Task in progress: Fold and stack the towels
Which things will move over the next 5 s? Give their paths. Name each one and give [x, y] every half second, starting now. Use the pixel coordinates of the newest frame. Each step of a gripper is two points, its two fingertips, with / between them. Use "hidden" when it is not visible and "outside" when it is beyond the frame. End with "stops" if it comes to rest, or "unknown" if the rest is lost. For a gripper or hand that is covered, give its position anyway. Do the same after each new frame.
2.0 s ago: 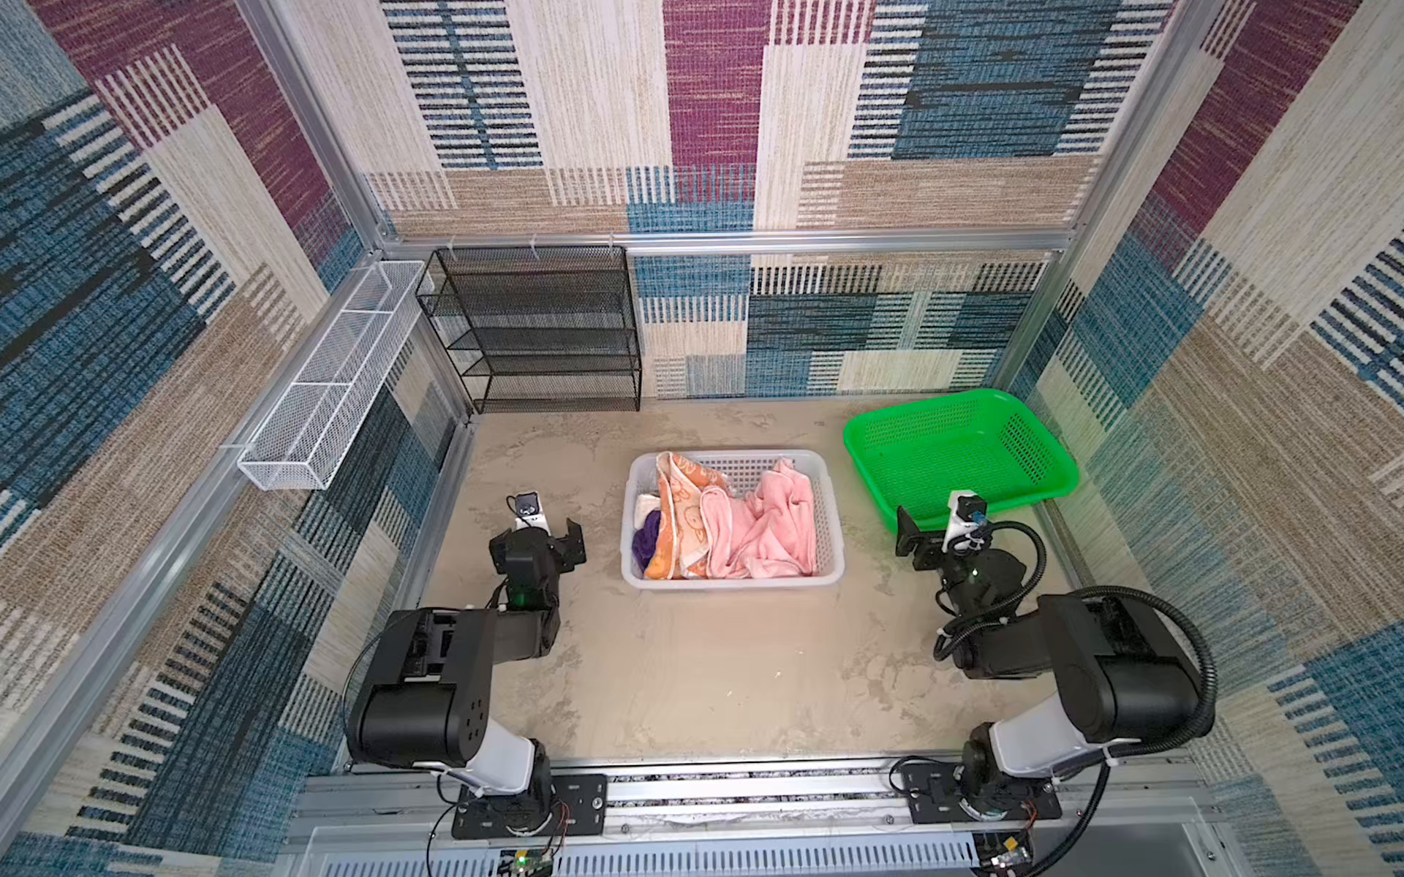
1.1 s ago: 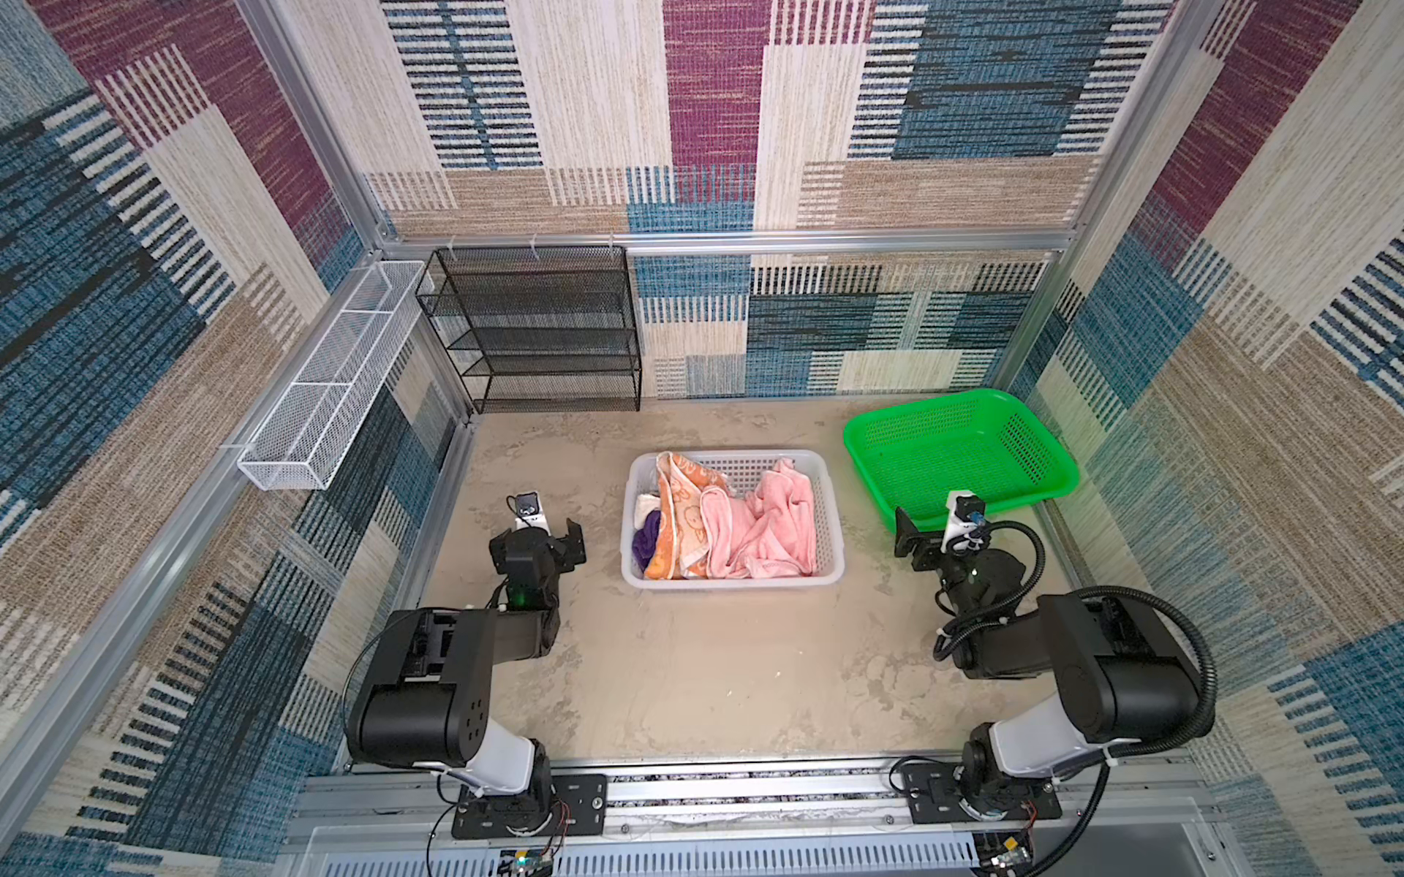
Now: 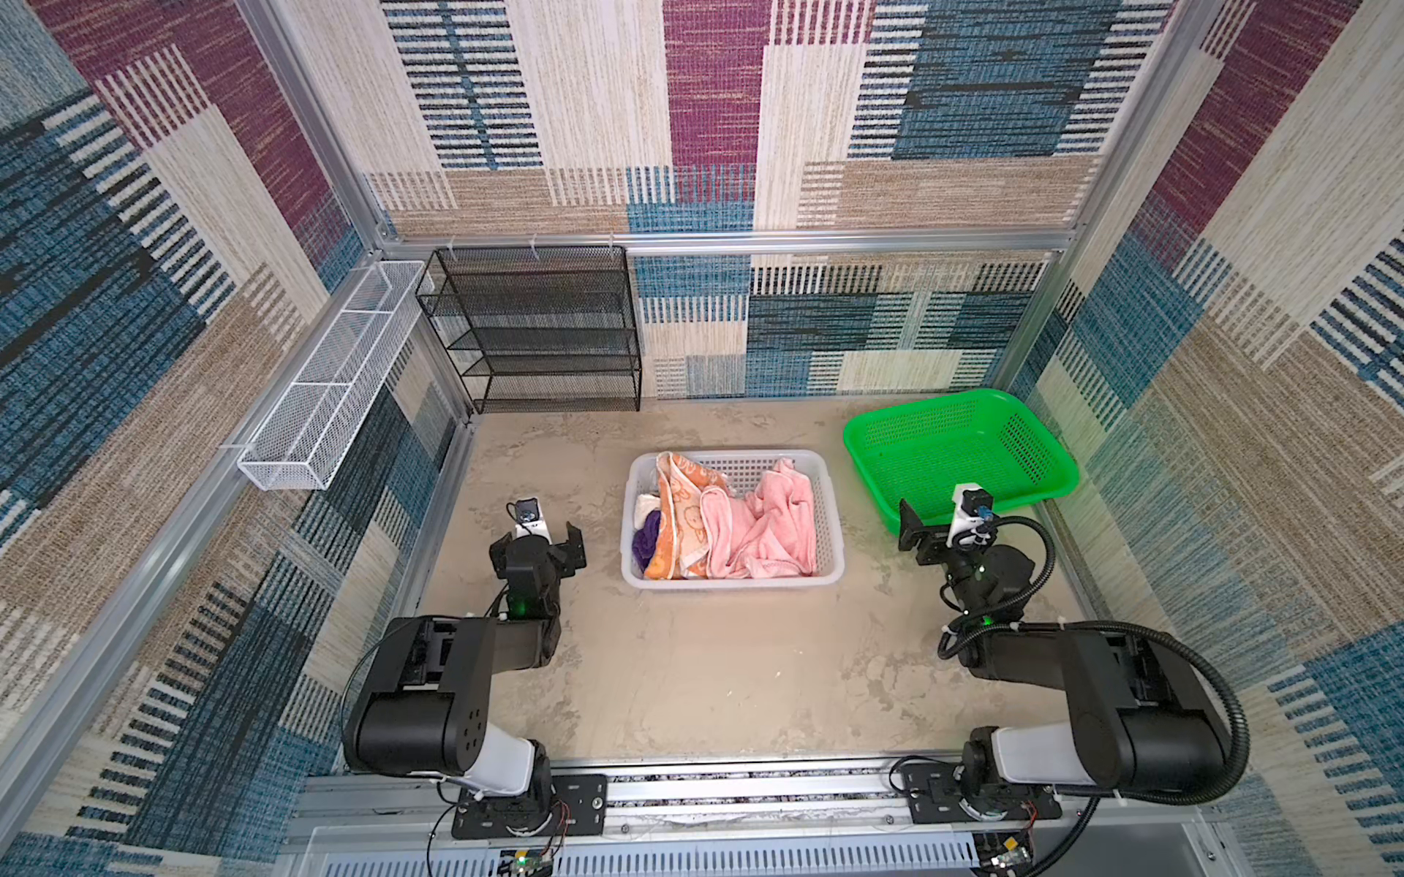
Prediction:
pink towel: [759, 528] [759, 528] [759, 528] [759, 528] [759, 526] [753, 514] [723, 499] [688, 481] [701, 473] [728, 479] [746, 521]
white plastic basket: [733, 520] [733, 520] [733, 520] [733, 520] [733, 517] [727, 506] [698, 495] [657, 484] [595, 474] [569, 475] [563, 482]
orange patterned towel: [684, 513] [684, 513] [684, 513] [684, 513] [685, 512] [682, 504] [656, 495] [615, 490] [566, 483] [545, 485] [537, 489]
robot's left gripper: [512, 536]/[567, 526] [520, 535]/[576, 528] [496, 487]/[559, 477] [570, 518]/[628, 510] [609, 547]/[638, 541] [625, 542]/[633, 540] [600, 532]/[609, 530] [561, 533]/[569, 530] [500, 527]/[509, 522] [478, 528]/[486, 524] [436, 534]/[489, 500]
robot's right gripper: [903, 502]/[959, 497] [903, 505]/[959, 501] [901, 501]/[957, 496] [897, 469]/[953, 469] [854, 466]/[906, 461] [769, 504]/[814, 486] [729, 517]/[764, 506] [731, 485]/[733, 484] [756, 401]/[758, 400] [824, 395]/[826, 394] [794, 480]/[796, 479]

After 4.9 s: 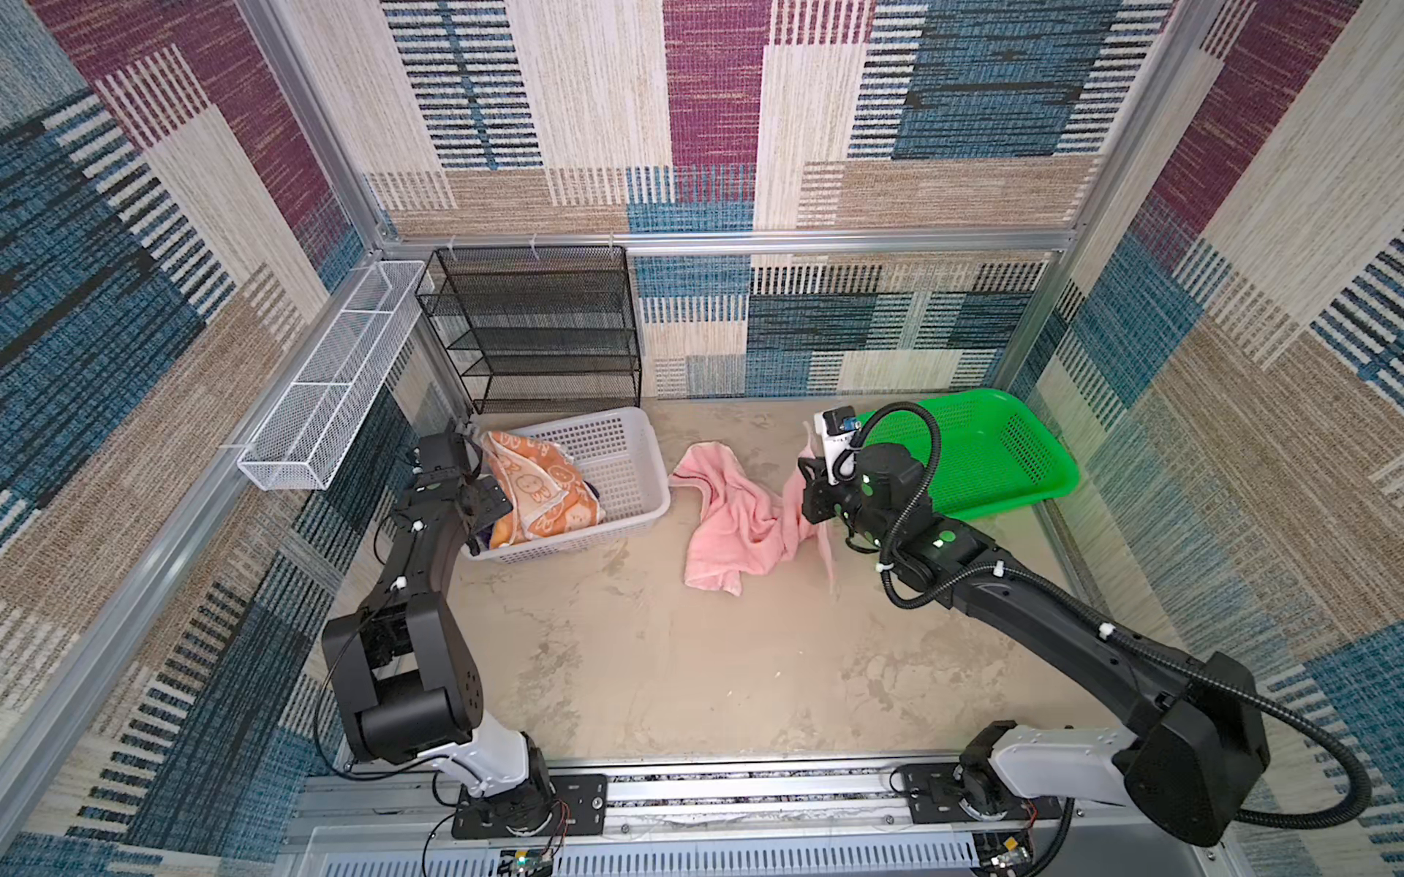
green plastic basket: [959, 458] [959, 458] [959, 458] [959, 458] [959, 452] [959, 428] stops
robot's left gripper: [437, 537]/[490, 505] [509, 523]/[565, 498] [649, 515]/[701, 519] [683, 514]/[734, 526] [692, 515]/[743, 530] [735, 518]/[783, 545] [791, 522]/[831, 563] [741, 514]/[787, 551] [674, 501]/[728, 521] [659, 512]/[710, 536] [708, 523]/[747, 565]
robot's right gripper: [799, 462]/[801, 462] [781, 522]/[797, 518] [796, 516]/[846, 511] [844, 552]/[899, 558] [865, 509]/[917, 519] [861, 476]/[912, 484] [862, 512]/[901, 518] [826, 545]/[842, 547] [795, 479]/[796, 479] [771, 575]/[772, 574] [778, 562]/[779, 561]

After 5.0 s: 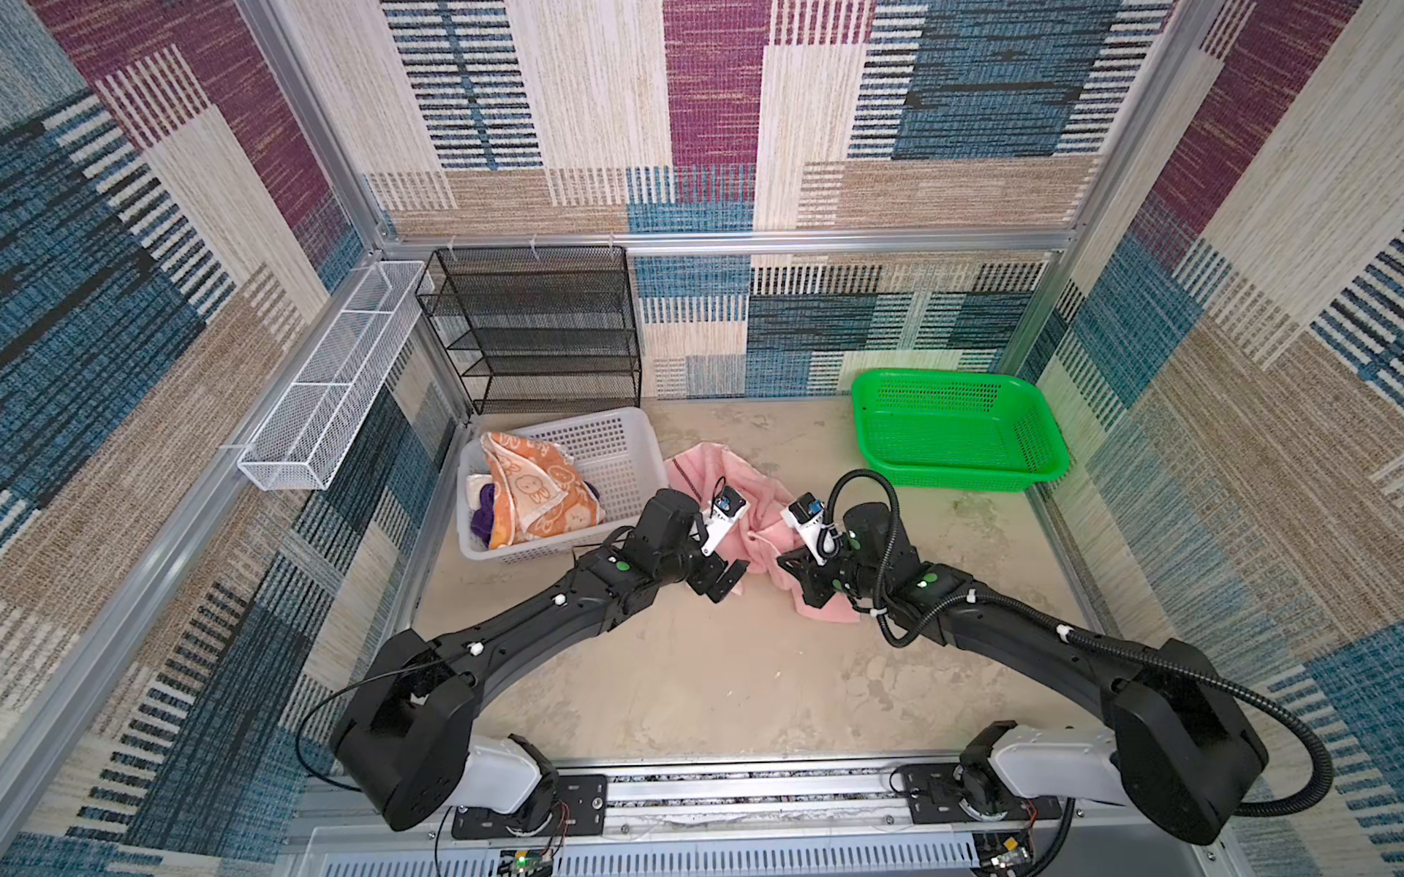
pink towel: [746, 531] [746, 531] [746, 531] [746, 531] [744, 527] [744, 524] [744, 524] [751, 477] [768, 405] [790, 394] [794, 429]
robot's left gripper: [708, 523]/[747, 565] [733, 516]/[762, 564] [756, 532]/[764, 554] [756, 529]/[757, 531] [725, 483]/[726, 485] [704, 451]/[706, 453] [695, 453]/[697, 454] [696, 401]/[698, 402] [678, 299]/[681, 301] [646, 308]/[649, 309] [608, 323]/[611, 325]
robot's right gripper: [778, 562]/[779, 561] [776, 565]/[777, 564] [776, 563]/[777, 562] [776, 561]/[785, 555] [778, 572]/[794, 565] [787, 577]/[802, 571] [788, 589]/[791, 588] [847, 439]/[849, 439] [916, 274]/[919, 274] [963, 258]/[966, 256] [996, 264]/[1000, 261]

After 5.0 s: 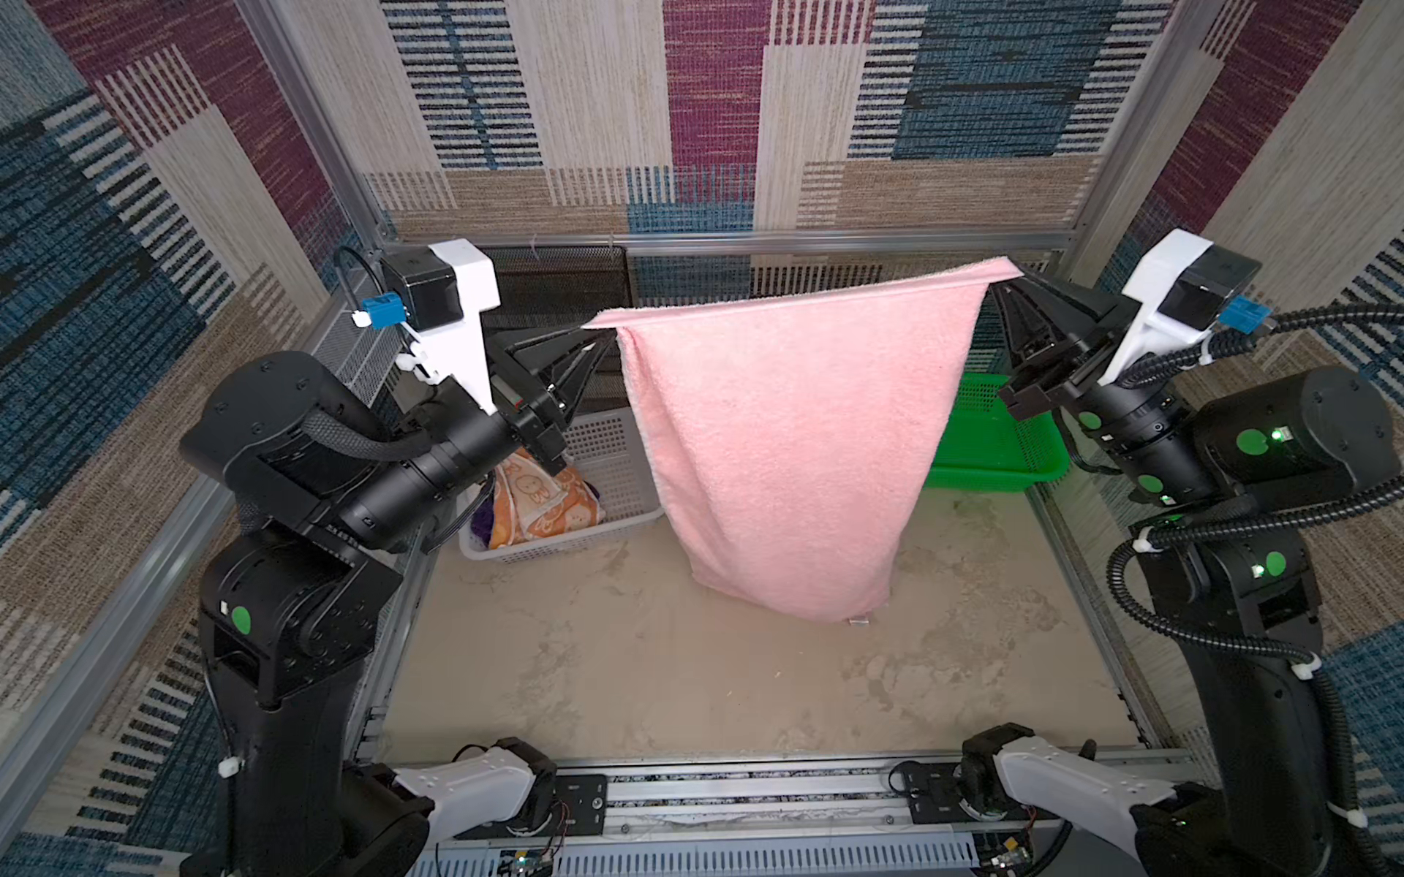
pink towel: [794, 432] [785, 449] [772, 458] [759, 471] [752, 496] [752, 511] [751, 523] [750, 535] [751, 541] stops
robot's left gripper: [607, 322]/[610, 324] [604, 318]/[608, 320] [656, 260]/[659, 261] [661, 302]/[663, 303] [665, 381]/[668, 382] [673, 409]/[675, 410] [677, 463]/[679, 464] [671, 514]/[673, 515] [670, 559]/[672, 560] [666, 590]/[677, 591] [638, 575]/[669, 579]
robot's right gripper: [996, 264]/[1000, 261] [996, 254]/[999, 251] [915, 250]/[918, 249] [860, 303]/[862, 303] [841, 394]/[842, 394] [851, 424]/[853, 423] [850, 491]/[852, 491] [842, 552]/[844, 551] [838, 595]/[839, 595] [825, 620]/[839, 621] [825, 583]/[857, 586]

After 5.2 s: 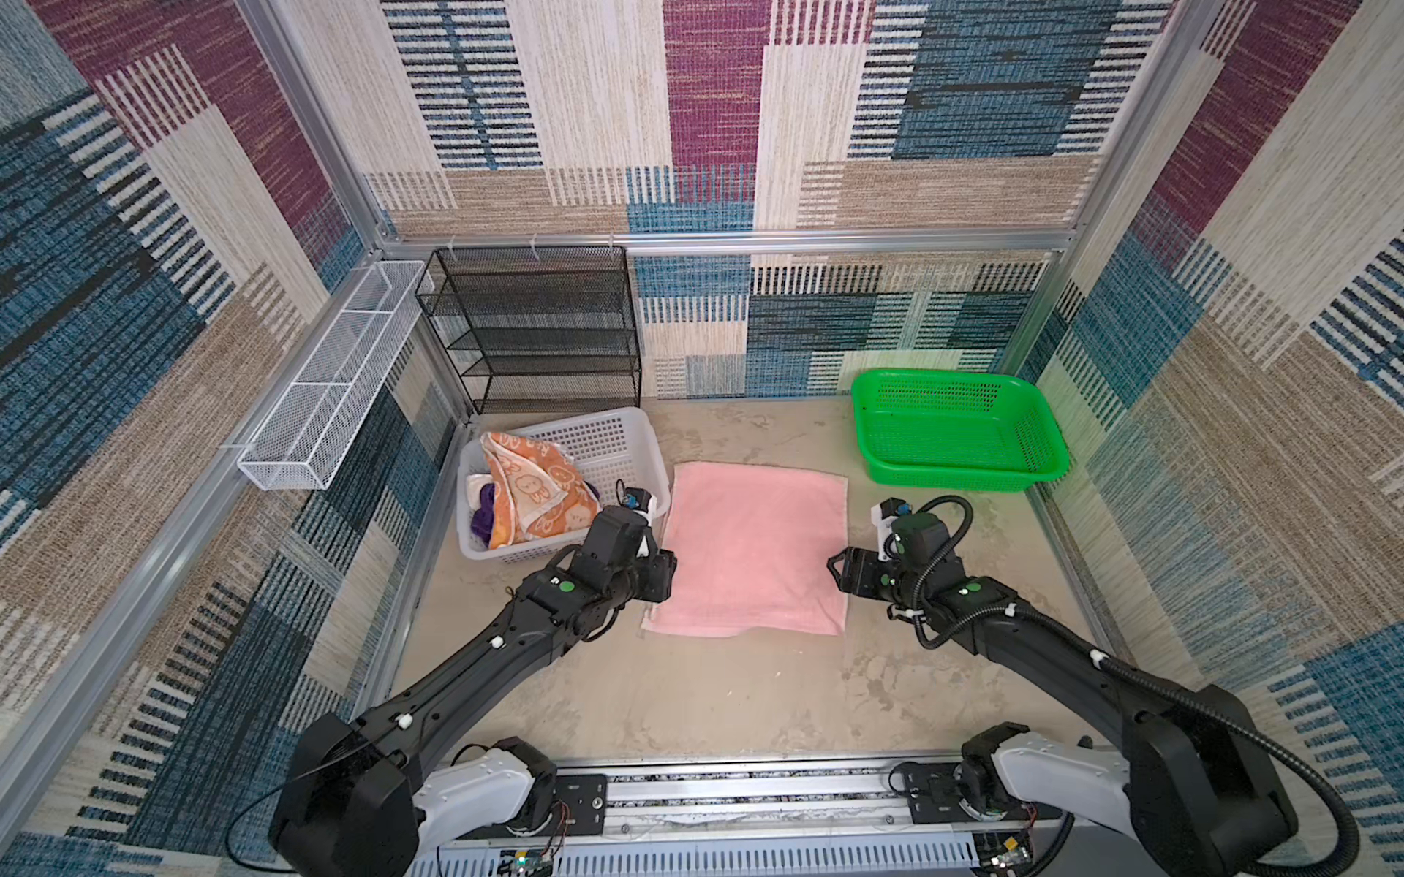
white plastic basket: [562, 482] [562, 482] [557, 483] [539, 488] [522, 493] stops
orange patterned towel: [535, 489] [535, 489] [531, 490] [514, 495] [498, 500] stops
robot's left gripper: [643, 558]/[675, 562] [684, 471]/[715, 476] [679, 462]/[706, 462] [656, 477]/[682, 475] [669, 466]/[694, 463] [679, 469]/[698, 466] [696, 466]/[698, 466] [693, 454]/[694, 453] [692, 429]/[694, 429] [682, 459]/[684, 459] [674, 481]/[676, 481]
robot's right gripper: [829, 563]/[863, 569] [826, 496]/[860, 504] [830, 489]/[857, 496] [831, 488]/[858, 495] [831, 484]/[854, 491] [833, 477]/[852, 484] [835, 475]/[836, 476] [837, 472]/[839, 473] [849, 453]/[850, 453] [847, 478]/[848, 478] [835, 529]/[836, 529]

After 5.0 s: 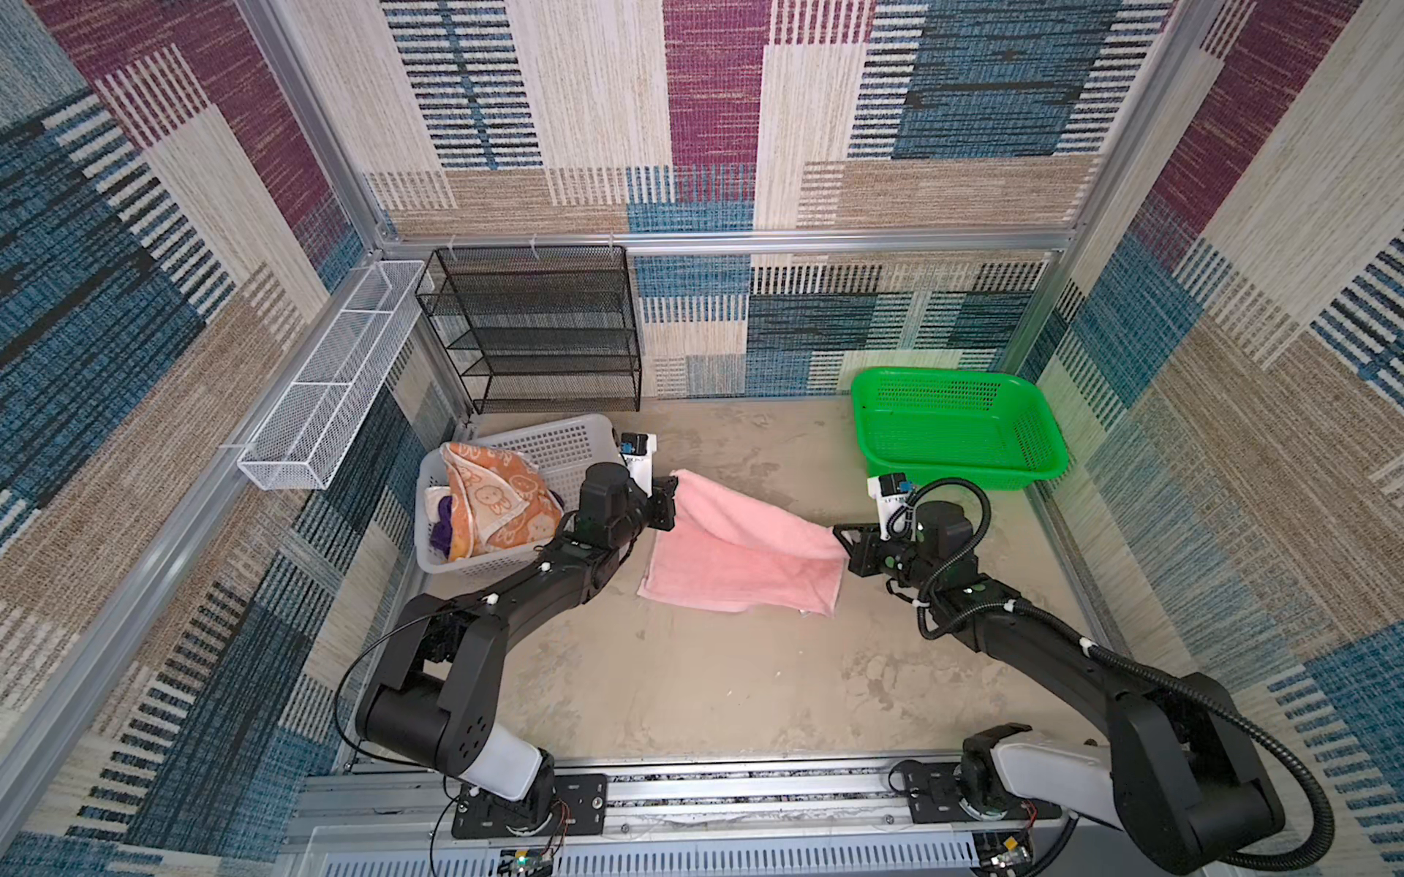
pink towel: [741, 550] [741, 563] [746, 571] [750, 577] [750, 578] [750, 578] [750, 577] [750, 577] [749, 571] [757, 526] [788, 460]
robot's left gripper: [674, 481]/[676, 481] [674, 520]/[676, 520] [660, 542]/[675, 545] [654, 531]/[673, 536] [684, 554]/[699, 556] [663, 565]/[678, 566] [660, 563]/[676, 565] [663, 566]/[677, 567] [664, 565]/[679, 566] [651, 552]/[702, 556] [644, 545]/[696, 551]
robot's right gripper: [835, 529]/[836, 529] [828, 581]/[829, 581] [828, 606]/[840, 608] [829, 581]/[845, 583] [818, 611]/[832, 613] [820, 620]/[836, 624] [823, 588]/[855, 597] [830, 588]/[857, 596] [809, 574]/[817, 576] [800, 493]/[803, 493] [833, 408]/[836, 408]

